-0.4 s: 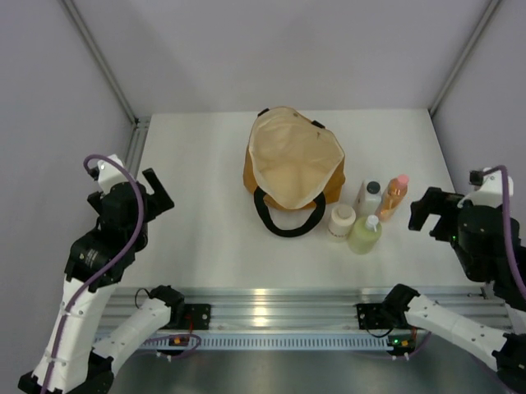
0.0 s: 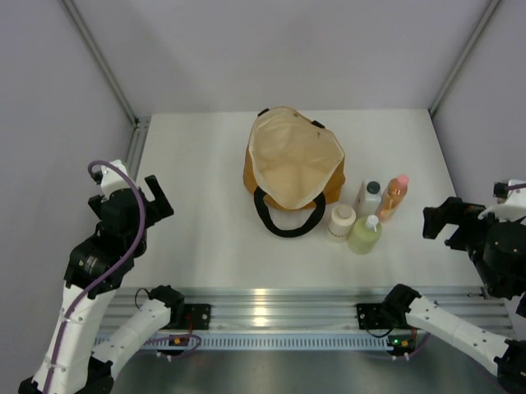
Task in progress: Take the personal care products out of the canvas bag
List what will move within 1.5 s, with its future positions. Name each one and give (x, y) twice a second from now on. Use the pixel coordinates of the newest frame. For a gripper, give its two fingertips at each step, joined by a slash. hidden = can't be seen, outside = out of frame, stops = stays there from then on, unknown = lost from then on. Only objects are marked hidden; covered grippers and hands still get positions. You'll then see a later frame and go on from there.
robot's right gripper: (428, 208)/(470, 214) (418, 208)/(460, 212) (414, 208)/(457, 211) unknown

